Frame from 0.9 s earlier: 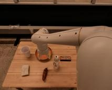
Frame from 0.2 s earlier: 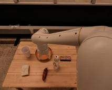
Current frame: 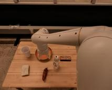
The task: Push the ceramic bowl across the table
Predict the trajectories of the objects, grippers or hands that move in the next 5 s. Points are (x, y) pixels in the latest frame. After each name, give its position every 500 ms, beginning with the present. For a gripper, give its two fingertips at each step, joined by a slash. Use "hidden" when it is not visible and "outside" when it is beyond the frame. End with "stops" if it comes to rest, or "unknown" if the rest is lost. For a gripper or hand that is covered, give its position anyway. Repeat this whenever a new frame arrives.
robot's right gripper: (39, 59)/(50, 58) (39, 59)/(50, 58) (39, 59)/(50, 58) (39, 59)/(50, 58) (39, 59)/(50, 58) (39, 59)/(50, 58) (39, 59)/(50, 58) (39, 59)/(50, 58) (38, 59)/(49, 57) (35, 56)/(44, 54) (37, 55)/(45, 52)

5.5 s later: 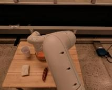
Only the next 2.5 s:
orange ceramic bowl: (44, 54) (44, 54) (42, 55) (40, 58) (38, 62) (36, 66)
robot's right gripper: (37, 56)/(46, 53) (39, 57)/(47, 55) (39, 60)/(47, 57) (37, 64)/(46, 60) (34, 68)/(42, 63) (29, 74)/(38, 67)

